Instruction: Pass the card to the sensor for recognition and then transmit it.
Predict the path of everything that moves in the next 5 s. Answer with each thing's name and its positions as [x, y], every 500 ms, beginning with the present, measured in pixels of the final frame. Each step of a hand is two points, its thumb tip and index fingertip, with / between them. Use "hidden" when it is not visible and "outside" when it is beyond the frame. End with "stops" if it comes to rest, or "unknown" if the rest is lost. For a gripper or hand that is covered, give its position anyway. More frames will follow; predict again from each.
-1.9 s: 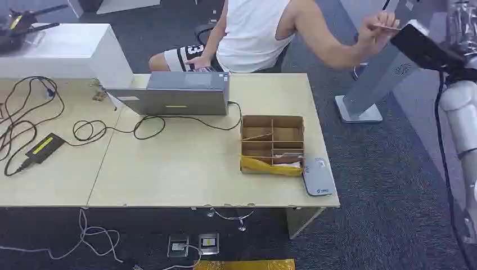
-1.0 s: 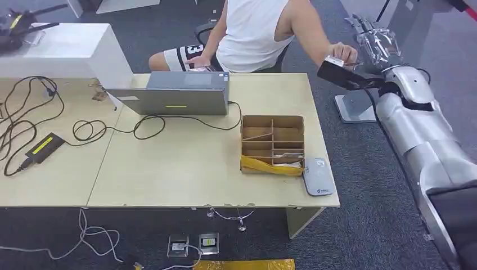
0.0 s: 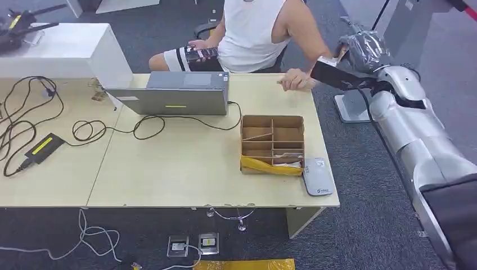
yellow printed card: [343, 52] [334, 78] [326, 111] [319, 145] [322, 157] [328, 163] [325, 172] [326, 173] [335, 166] [360, 113] [352, 76]
smartphone: [200, 55] [193, 16] hidden hidden hidden [204, 1] [204, 1] [201, 3] [202, 3] stops
right robot hand: [340, 62]/[338, 49] [344, 81]/[343, 72] [334, 115]/[334, 105] [325, 148]/[325, 138] [327, 161]/[326, 150] [331, 168]/[329, 157] [329, 175]/[327, 166] [330, 176]/[328, 168] [336, 171]/[334, 162] [357, 121]/[355, 111] [349, 84]/[348, 72]
human hand on the left: [188, 44]/[190, 55] [186, 12]/[181, 21] [191, 7]/[186, 11] [195, 1]/[191, 2] [197, 0]/[191, 0] [198, 0]/[191, 1] [198, 0]/[192, 1] [193, 0]/[186, 3] stops
human hand on the right: [283, 81]/[278, 83] [273, 100]/[266, 101] [274, 103]/[269, 107] [275, 106]/[271, 112] [275, 107]/[272, 113] [275, 107]/[272, 113] [276, 107]/[273, 113] [276, 107]/[273, 113] [276, 107]/[273, 113] [277, 107]/[274, 113] [306, 95]/[308, 102]

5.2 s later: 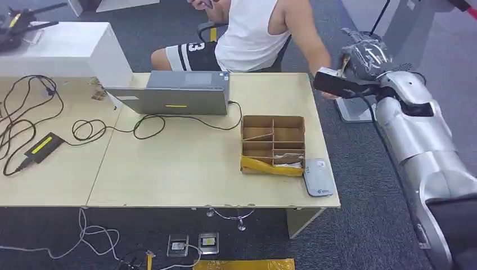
yellow printed card: [344, 63] [333, 73] [307, 84] [280, 94] [253, 105] stops
right robot hand: [342, 71]/[342, 58] [332, 81]/[331, 69] [317, 88]/[321, 70] [301, 96]/[312, 72] [285, 104]/[303, 73] [279, 133]/[294, 96] [278, 153]/[288, 117] [283, 169]/[284, 130] [288, 167]/[292, 125] stops
human hand on the right: [320, 90]/[326, 97] [314, 84]/[319, 91] [307, 91]/[310, 98] [299, 97]/[302, 104] [292, 104]/[293, 111] [289, 106]/[288, 113] stops

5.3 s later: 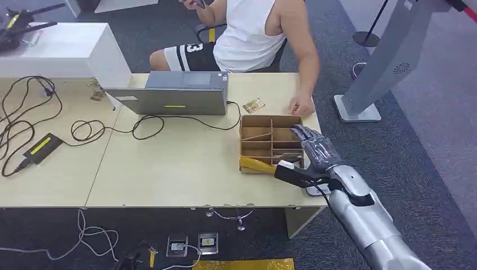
right robot hand: [288, 166]/[291, 129] [285, 166]/[284, 130] [283, 165]/[282, 141] [283, 164]/[281, 152] [283, 164]/[282, 152] [283, 164]/[280, 144] [285, 164]/[282, 133] [291, 163]/[290, 126] [295, 163]/[294, 125] [291, 164]/[290, 128] [287, 165]/[285, 131]
human hand on the right: [291, 107]/[289, 113] [291, 107]/[289, 113] [291, 107]/[289, 113] [291, 107]/[290, 113] [294, 107]/[295, 114] [304, 109]/[308, 116] [303, 114]/[307, 120] stops

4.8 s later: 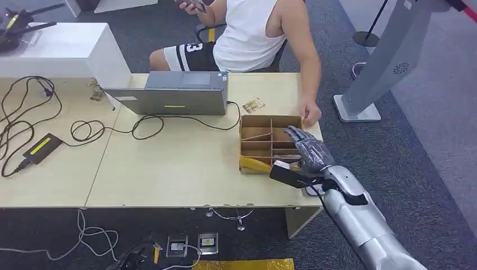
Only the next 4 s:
brownish printed card: [287, 157] [287, 157] [292, 149] [297, 140] [302, 131] [326, 84] [334, 65] [318, 91] [301, 116]
smartphone: [194, 4] [194, 4] [196, 3] [198, 1] [200, 0] [198, 2] [195, 12] [190, 35] [185, 59]
right robot hand: [287, 165]/[285, 131] [287, 165]/[285, 133] [292, 154]/[290, 130] [298, 144]/[295, 127] [303, 134]/[300, 124] [329, 87]/[326, 76] [347, 59]/[346, 43] [353, 59]/[358, 29] [358, 60]/[370, 16]
human hand on the left: [188, 0]/[180, 6] [188, 0]/[180, 6] [190, 0]/[181, 4] [191, 0]/[183, 2] [193, 0]/[185, 1] [191, 0]/[181, 2] [187, 9]/[179, 12] [181, 32]/[178, 37] [175, 54]/[178, 61]
human hand on the right: [302, 116]/[305, 123] [302, 116]/[305, 123] [301, 109]/[305, 116] [300, 101]/[304, 108] [300, 93]/[304, 101] [314, 73]/[322, 71] [319, 69]/[329, 64] [313, 89]/[319, 89] [307, 109]/[310, 114]

